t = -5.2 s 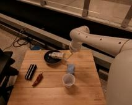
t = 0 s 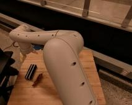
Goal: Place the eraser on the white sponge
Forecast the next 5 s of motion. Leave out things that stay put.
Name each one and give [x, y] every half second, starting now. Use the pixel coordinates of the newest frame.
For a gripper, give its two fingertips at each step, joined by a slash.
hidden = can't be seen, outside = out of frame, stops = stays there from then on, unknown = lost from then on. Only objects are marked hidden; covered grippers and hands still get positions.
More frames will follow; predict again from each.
black eraser with white stripes: [31, 72] [31, 72] [31, 72] [31, 72] [31, 72] [31, 72] [31, 71] [31, 70] [31, 70] [31, 69] [31, 68]
robot's right gripper: [23, 62]/[36, 54] [25, 64]/[37, 56] [25, 65]/[38, 58] [25, 70]/[38, 64] [23, 72]/[37, 67] [24, 73]/[37, 67] [23, 74]/[35, 68] [22, 75]/[35, 70] [26, 74]/[32, 71] [27, 71]/[30, 70] [27, 66]/[30, 65]

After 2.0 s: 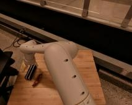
black eraser with white stripes: [31, 72] [31, 72] [31, 71] [31, 70] [31, 70] [31, 69] [31, 68] [34, 67] [38, 66] [42, 65] [46, 64]
robot's right gripper: [23, 72]/[37, 67] [24, 73]/[37, 67] [23, 74]/[35, 68] [22, 75]/[35, 70] [26, 74]/[32, 71] [27, 71]/[30, 70] [27, 66]/[30, 65] [30, 65]/[32, 64] [30, 64]/[33, 62] [31, 62]/[33, 61] [31, 61]/[34, 60]

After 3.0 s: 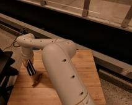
black eraser with white stripes: [31, 68] [34, 67] [38, 66] [42, 65] [46, 64] [50, 63] [54, 62] [57, 61] [61, 60] [65, 60] [69, 59]
robot's right gripper: [27, 66]/[30, 65] [30, 65]/[32, 64] [30, 64]/[33, 62] [31, 62]/[33, 61] [31, 61]/[34, 60] [40, 60]/[44, 58] [50, 59]/[54, 57] [55, 56]/[57, 55] [61, 55]/[63, 54] [64, 54]/[66, 54] [68, 54]/[70, 54]

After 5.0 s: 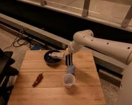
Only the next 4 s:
black eraser with white stripes: [69, 59] [69, 60] [69, 61] [69, 62] [69, 63] [69, 64] [69, 65] [69, 66] [69, 67]
robot's right gripper: [68, 54]/[70, 54] [70, 54]/[73, 54] [71, 54]/[73, 54] [71, 55]/[73, 54] [71, 55]/[73, 55] [70, 55]/[73, 55] [70, 56]/[72, 56] [70, 56]/[72, 56] [67, 60]/[73, 60]

